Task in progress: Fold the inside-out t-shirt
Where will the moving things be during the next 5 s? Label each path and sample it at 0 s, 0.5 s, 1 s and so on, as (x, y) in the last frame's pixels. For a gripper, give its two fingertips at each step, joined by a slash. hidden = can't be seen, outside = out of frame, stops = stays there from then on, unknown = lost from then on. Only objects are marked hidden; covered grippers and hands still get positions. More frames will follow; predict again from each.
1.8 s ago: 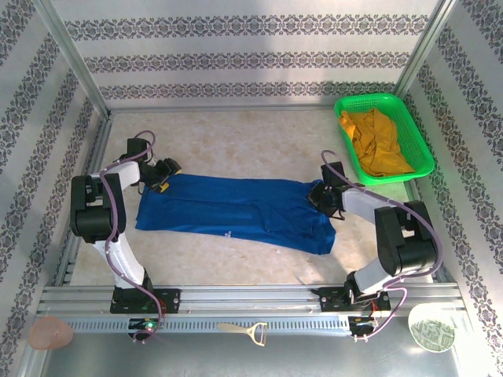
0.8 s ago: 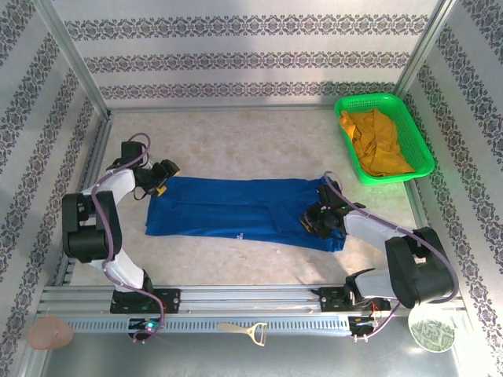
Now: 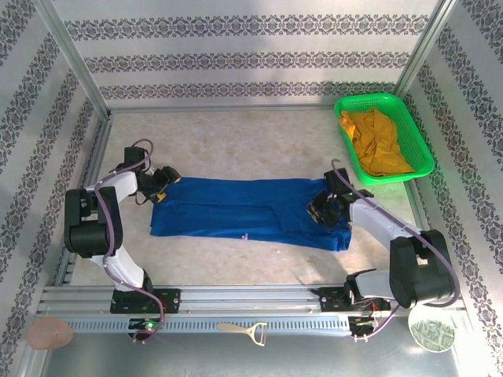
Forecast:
robot's left gripper: (166, 194)/(178, 180) (172, 172)/(185, 159) (182, 192)/(194, 179) (182, 193)/(195, 180) stops
robot's right gripper: (310, 211)/(313, 215) (330, 185)/(346, 201) (329, 184)/(347, 199) (330, 184)/(349, 199) (328, 199)/(350, 215) (323, 203)/(344, 217) (318, 204)/(337, 216) (321, 201)/(343, 213) (313, 207)/(330, 216) (320, 213)/(324, 214) (331, 203)/(331, 203)

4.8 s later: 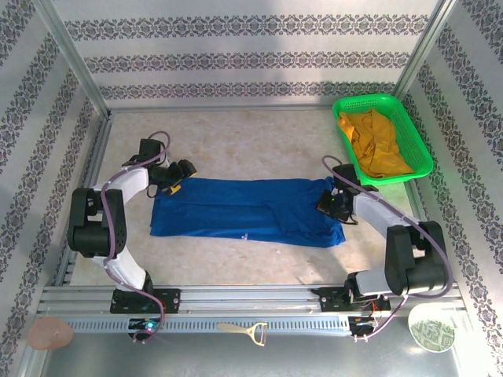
blue panda t-shirt: (250, 210) (255, 210) (259, 209) (261, 209) (260, 209) (242, 210) (224, 210) (215, 209) (208, 207) stops
robot's left gripper: (181, 186)/(194, 174) (192, 199)/(207, 189) (243, 204)/(260, 197) (244, 191)/(263, 184) (185, 201)/(203, 190) (183, 203)/(201, 193) (185, 200)/(201, 189) (179, 196)/(192, 183) (161, 186)/(172, 169) (173, 180)/(188, 165) (184, 214)/(205, 211)
robot's right gripper: (323, 209)/(323, 209) (333, 200)/(333, 200) (332, 200)/(333, 200) (335, 191)/(336, 191) (331, 193)/(332, 193) (290, 194)/(290, 194) (226, 193)/(227, 193) (206, 190)/(207, 190) (167, 192)/(188, 191) (239, 153)/(256, 159) (237, 170)/(248, 175)

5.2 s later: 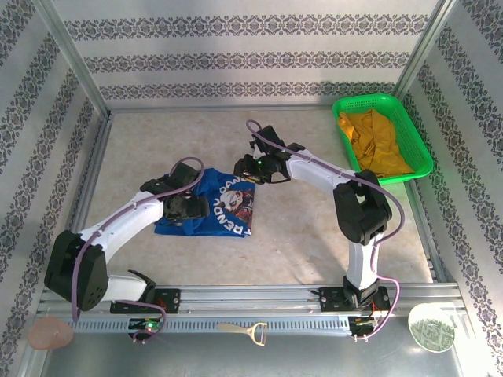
blue panda t-shirt: (206, 204) (206, 204) (206, 204) (207, 204) (207, 204) (207, 204) (206, 204) (205, 203) (205, 203) (215, 201) (226, 198)
robot's left gripper: (181, 214)/(203, 212) (183, 206)/(203, 206) (190, 206)/(190, 206) (157, 233)/(166, 227) (175, 194)/(193, 187) (194, 191)/(211, 182) (200, 183)/(200, 183) (170, 169)/(174, 166) (174, 168)/(188, 160) (178, 225)/(193, 214) (216, 165)/(231, 158)
robot's right gripper: (236, 174)/(246, 178) (234, 179)/(242, 183) (237, 187)/(244, 190) (240, 192)/(248, 195) (241, 192)/(248, 195) (241, 193)/(248, 195) (241, 193)/(249, 196) (242, 193)/(249, 196) (243, 193)/(250, 196) (250, 199)/(257, 202) (262, 226)/(269, 231)

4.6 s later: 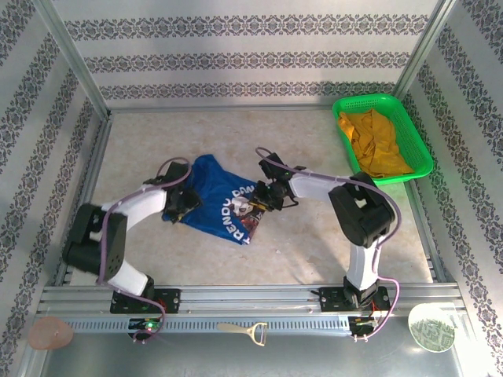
blue panda t-shirt: (217, 200) (228, 198) (240, 196) (251, 193) (251, 193) (251, 193) (251, 193) (251, 193) (255, 189) (257, 189) (259, 190)
robot's left gripper: (182, 216)/(197, 206) (218, 159)/(234, 153) (212, 157)/(231, 149) (216, 163)/(234, 155) (217, 168)/(234, 159) (217, 168)/(235, 160) (217, 168)/(235, 160) (217, 168)/(234, 160) (217, 168)/(234, 160) (213, 162)/(230, 153) (238, 212)/(255, 203)
robot's right gripper: (254, 203)/(260, 206) (264, 225)/(272, 230) (287, 147)/(299, 153) (273, 156)/(285, 158) (277, 157)/(277, 157) (270, 149)/(282, 150) (271, 160)/(279, 159) (275, 154)/(276, 154) (279, 145)/(280, 145) (275, 152)/(287, 155) (280, 211)/(281, 212)

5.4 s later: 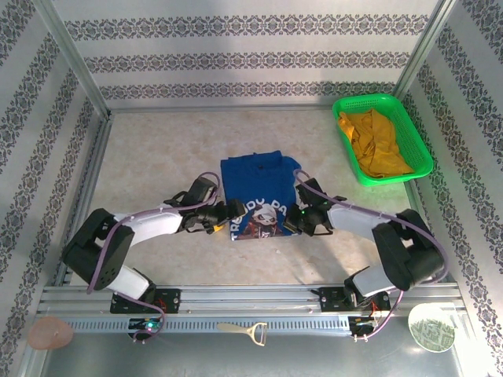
blue panda t-shirt: (262, 196) (264, 199) (264, 199) (264, 199) (263, 200) (263, 200) (262, 199) (261, 199) (259, 199) (256, 190) (253, 182)
robot's left gripper: (225, 224)/(244, 214) (211, 172)/(230, 159) (220, 172)/(239, 163) (226, 175)/(246, 167) (223, 176)/(243, 170) (231, 179)/(245, 175) (226, 178)/(242, 173) (235, 178)/(243, 175) (231, 177)/(238, 175) (233, 172)/(233, 172) (233, 155)/(233, 155)
robot's right gripper: (285, 225)/(286, 226) (294, 167)/(311, 180) (289, 164)/(306, 174) (279, 165)/(293, 172) (278, 164)/(292, 171) (273, 165)/(284, 171) (275, 165)/(284, 171) (275, 168)/(279, 171) (274, 169)/(274, 169) (275, 170)/(275, 171) (276, 152)/(277, 153)

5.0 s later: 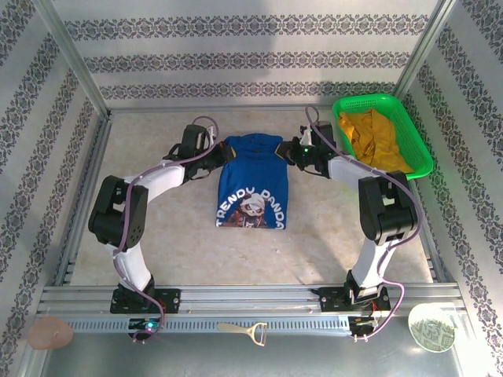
blue panda t-shirt: (253, 182) (254, 181) (255, 173) (259, 138) (263, 121) (263, 173) (263, 169) (265, 168) (266, 167) (263, 167) (259, 167)
robot's left gripper: (233, 154)/(233, 154) (237, 111)/(237, 111) (232, 179)/(232, 179) (239, 136)/(239, 135) (236, 101)/(236, 101) (243, 178)/(243, 178) (240, 160)/(240, 160) (241, 159)/(241, 159) (227, 158)/(243, 154) (245, 140)/(262, 133) (249, 166)/(264, 156)
robot's right gripper: (276, 152)/(277, 152) (280, 104)/(280, 105) (284, 191)/(284, 192) (287, 137)/(288, 138) (288, 93)/(288, 94) (290, 175)/(291, 175) (293, 159)/(293, 160) (291, 151)/(291, 151) (294, 145)/(306, 153) (290, 146)/(291, 146) (278, 168)/(279, 169)

